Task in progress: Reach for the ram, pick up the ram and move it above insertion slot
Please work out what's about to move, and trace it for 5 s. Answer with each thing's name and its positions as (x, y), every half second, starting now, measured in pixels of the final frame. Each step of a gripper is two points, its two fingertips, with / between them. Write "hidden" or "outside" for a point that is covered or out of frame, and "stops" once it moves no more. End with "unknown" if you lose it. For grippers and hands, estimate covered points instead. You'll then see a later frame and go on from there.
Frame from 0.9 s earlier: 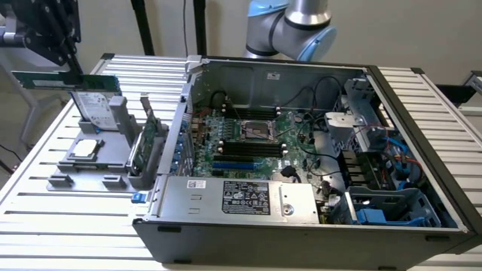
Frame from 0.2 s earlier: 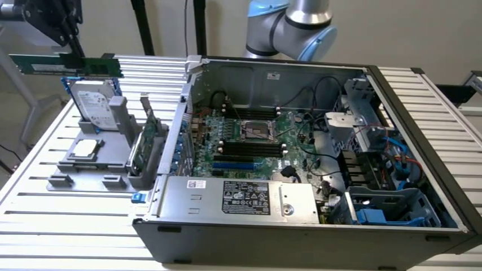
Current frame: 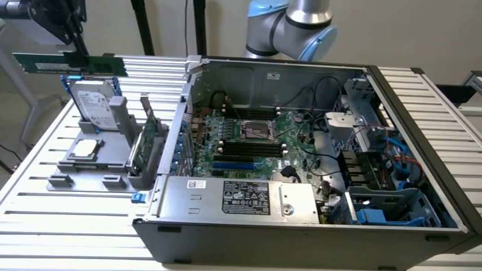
green RAM stick: (71, 65) (86, 64) (104, 64) (121, 65) (139, 65) (156, 64) (169, 63) (182, 61) (195, 60) (207, 59) (218, 58)
gripper: (90, 63)/(89, 64) (105, 62)/(104, 64) (124, 62)/(123, 64) (142, 63)/(141, 65) (160, 64)/(159, 65) (178, 64)/(178, 66) (195, 64)/(195, 66) (205, 63)/(205, 64) (213, 61)/(213, 62) (223, 58)/(223, 60) (234, 57)/(234, 58)

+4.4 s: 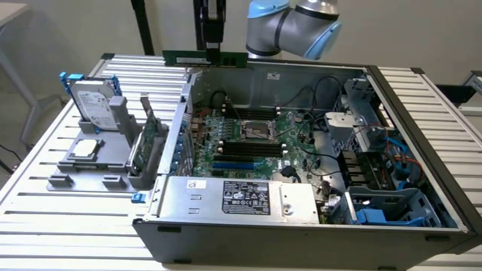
green RAM stick: (205, 59) (216, 58) (227, 58) (239, 58) (250, 57) (253, 59) (257, 61) (258, 62) (259, 63) stops
gripper: (220, 59)/(221, 60) (232, 57)/(232, 58) (244, 56)/(245, 57) (257, 56)/(257, 57) (262, 57)/(263, 59) (266, 59)/(266, 60) (268, 61)/(269, 62) (269, 63)/(270, 65) stops

